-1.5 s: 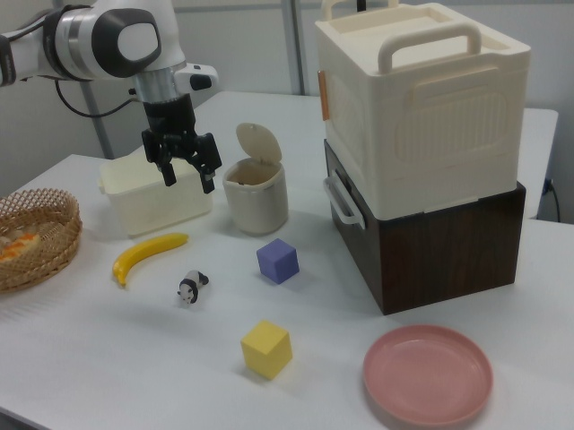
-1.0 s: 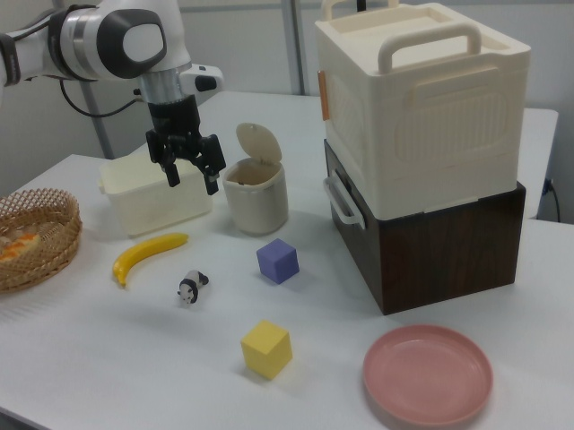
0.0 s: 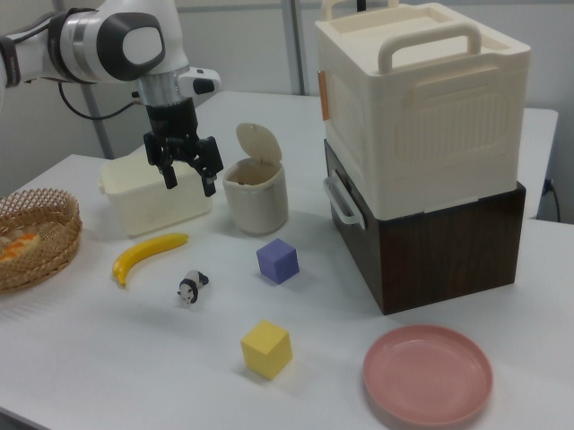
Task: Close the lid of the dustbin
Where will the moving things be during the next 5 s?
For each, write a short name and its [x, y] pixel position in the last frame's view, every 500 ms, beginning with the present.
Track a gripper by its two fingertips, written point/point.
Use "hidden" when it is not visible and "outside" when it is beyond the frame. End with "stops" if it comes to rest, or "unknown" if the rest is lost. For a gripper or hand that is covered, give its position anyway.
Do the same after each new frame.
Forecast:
beige dustbin lid: [259, 144] [259, 144] [259, 144] [259, 144] [259, 144] [259, 144] [259, 144] [259, 144] [256, 151] [252, 160] [251, 169]
gripper: [211, 194]/[176, 187] [213, 197]/[178, 192] [216, 193]/[181, 188] [209, 196]/[173, 192] [223, 168]/[203, 166] [236, 122]/[232, 121] [260, 100]/[256, 99] [259, 118]/[256, 117] [256, 127]/[253, 126] [254, 156]/[252, 155] [250, 174]/[248, 173]

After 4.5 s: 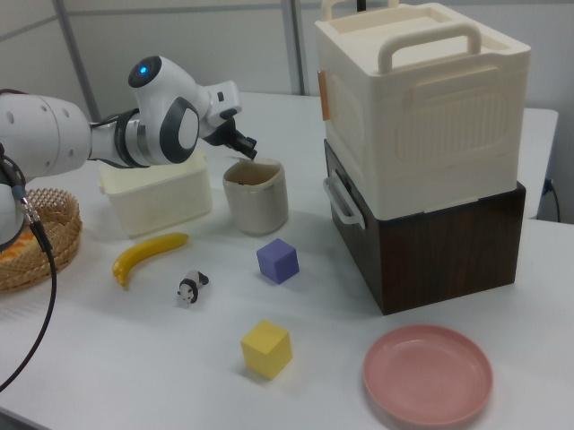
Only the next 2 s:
beige dustbin lid: [252, 159] [251, 169] stops
gripper: [255, 155]/[252, 154] [250, 174]/[248, 173] [248, 166]/[245, 165] [217, 159]/[210, 157] [195, 184]/[165, 178]

